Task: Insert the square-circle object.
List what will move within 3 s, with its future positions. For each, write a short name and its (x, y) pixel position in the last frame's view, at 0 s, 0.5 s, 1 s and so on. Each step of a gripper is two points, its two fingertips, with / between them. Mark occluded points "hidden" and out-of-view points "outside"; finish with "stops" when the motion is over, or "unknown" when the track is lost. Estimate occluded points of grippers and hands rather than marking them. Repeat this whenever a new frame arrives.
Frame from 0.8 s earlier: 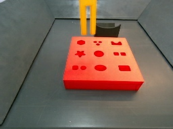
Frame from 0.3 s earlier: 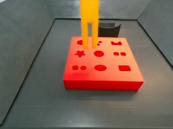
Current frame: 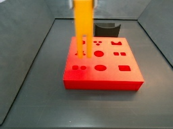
yellow two-pronged square-circle peg: (84, 27) (77, 36) (74, 41) (76, 43) (78, 46) (77, 54) (77, 60)
gripper: (92, 6)/(75, 7) (84, 18)/(67, 18) (80, 25)/(64, 25) (81, 26)/(65, 26) (85, 28)/(69, 28) (84, 36)/(68, 36) (84, 47)/(69, 47)

